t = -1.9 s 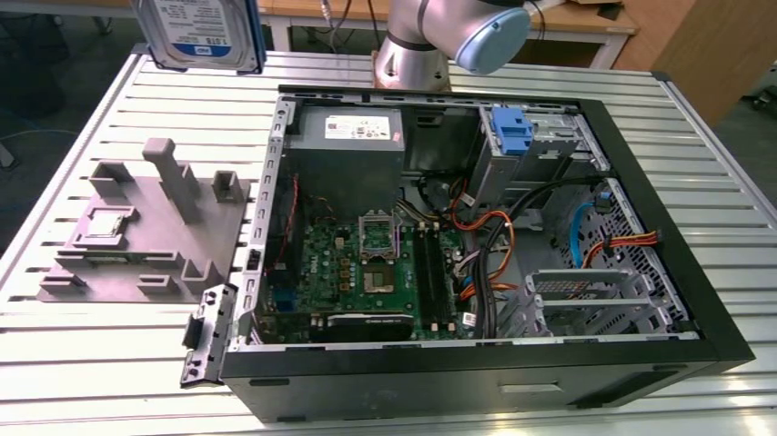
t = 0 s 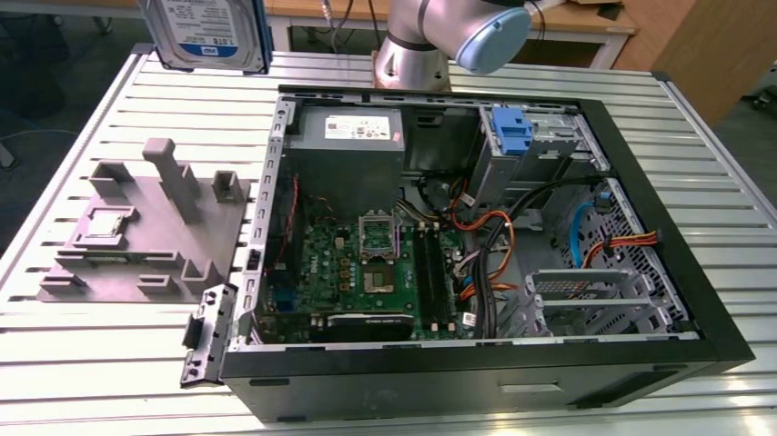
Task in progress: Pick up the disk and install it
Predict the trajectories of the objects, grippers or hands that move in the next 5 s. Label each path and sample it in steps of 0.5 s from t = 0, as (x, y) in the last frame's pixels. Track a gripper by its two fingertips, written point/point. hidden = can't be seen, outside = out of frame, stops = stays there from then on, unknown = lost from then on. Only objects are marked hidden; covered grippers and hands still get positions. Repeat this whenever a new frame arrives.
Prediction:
hard disk in blue caddy: (198, 4) (202, 4) (204, 4) (204, 6) (201, 9) (199, 12) (198, 16) (197, 19) (196, 22) (201, 24) (213, 24)

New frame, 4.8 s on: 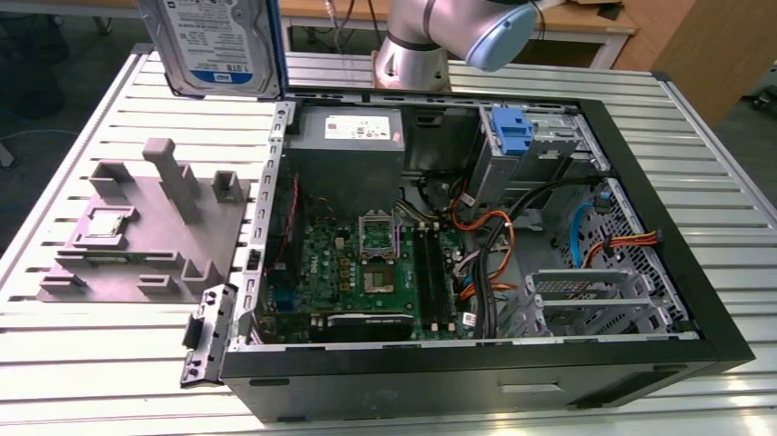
hard disk in blue caddy: (209, 24) (219, 24) (227, 24) (234, 24) (240, 24) (247, 24) (255, 24) (262, 24) stops

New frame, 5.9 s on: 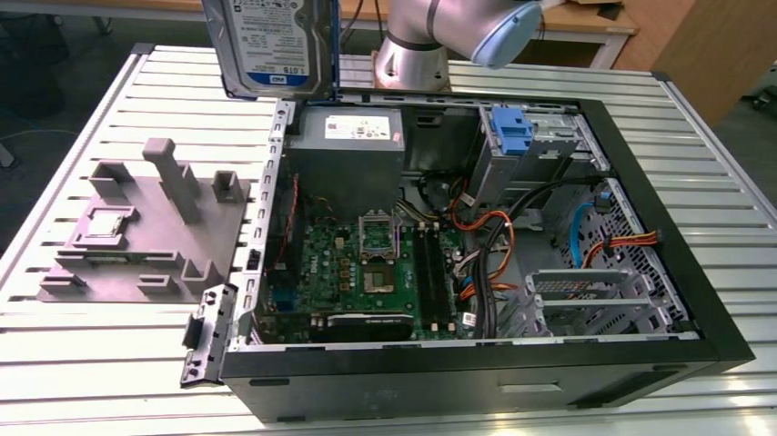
hard disk in blue caddy: (270, 24) (282, 27) (294, 29) (306, 31) (318, 33) (330, 41) (342, 49) (359, 57) (384, 62) (396, 63) (401, 64)
gripper: outside outside outside outside outside outside outside/(303, 2) outside/(312, 17) (342, 6)/(340, 23) (361, 9)/(360, 27) (361, 9)/(360, 27)

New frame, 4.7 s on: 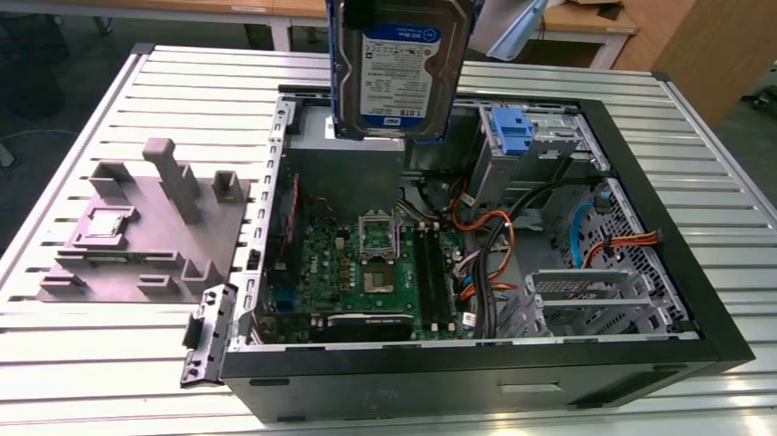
hard disk in blue caddy: (401, 64) (401, 64) (401, 65) (401, 68) (401, 71) (402, 73) (402, 75) (402, 75) (403, 79) (407, 84) (417, 91)
gripper: (361, 9)/(360, 27) (361, 9)/(360, 27) (361, 9)/(360, 27) (361, 11)/(360, 29) (361, 15)/(360, 34) (361, 19)/(360, 38) (361, 19)/(360, 38) (361, 19)/(360, 38) (361, 21)/(360, 40) (362, 30)/(360, 50) (368, 37)/(367, 57)

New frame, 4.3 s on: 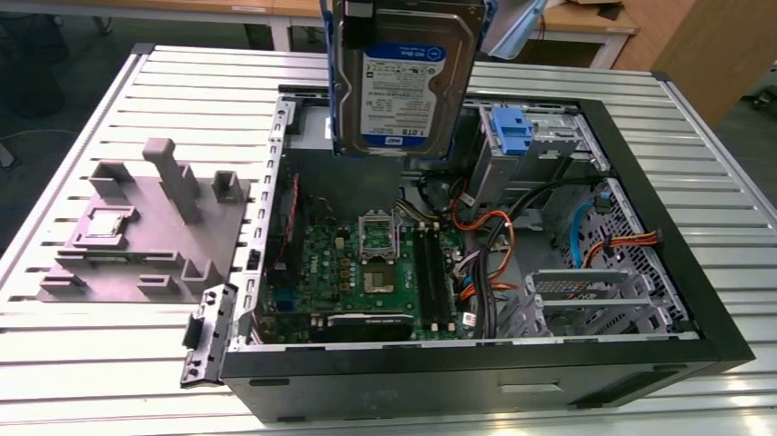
hard disk in blue caddy: (403, 81) (413, 88) (426, 93) (445, 94) (461, 98) (464, 106) (464, 107) (465, 108) stops
gripper: (361, 25)/(360, 45) (362, 35)/(361, 56) (385, 38)/(385, 59) (411, 40)/(413, 61) (416, 43)/(418, 64) (418, 52)/(420, 75) stops

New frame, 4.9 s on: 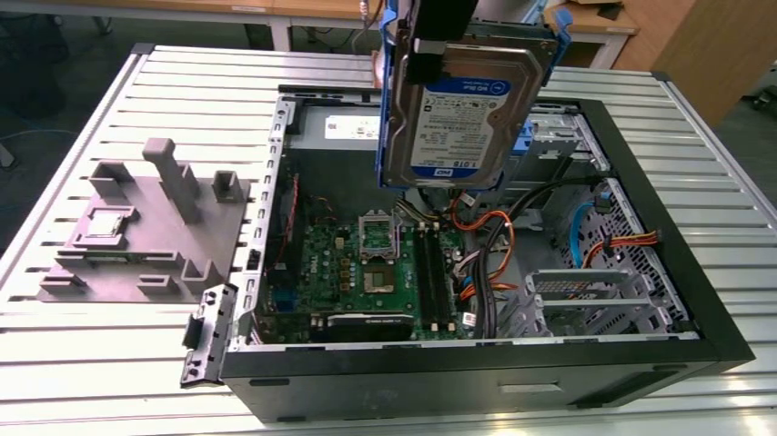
hard disk in blue caddy: (466, 111) (478, 116) (490, 120) (502, 124) (512, 130) (517, 143) (527, 155) (540, 165) (553, 168) (566, 172) (573, 182)
gripper: (419, 55)/(421, 78) (420, 66)/(422, 89) (428, 72)/(431, 96) (454, 73)/(458, 97) (466, 75)/(471, 99) (469, 87)/(474, 112) (474, 104)/(480, 131) (491, 111)/(498, 139) (510, 115)/(519, 142) (523, 119)/(533, 147) (528, 128)/(537, 156)

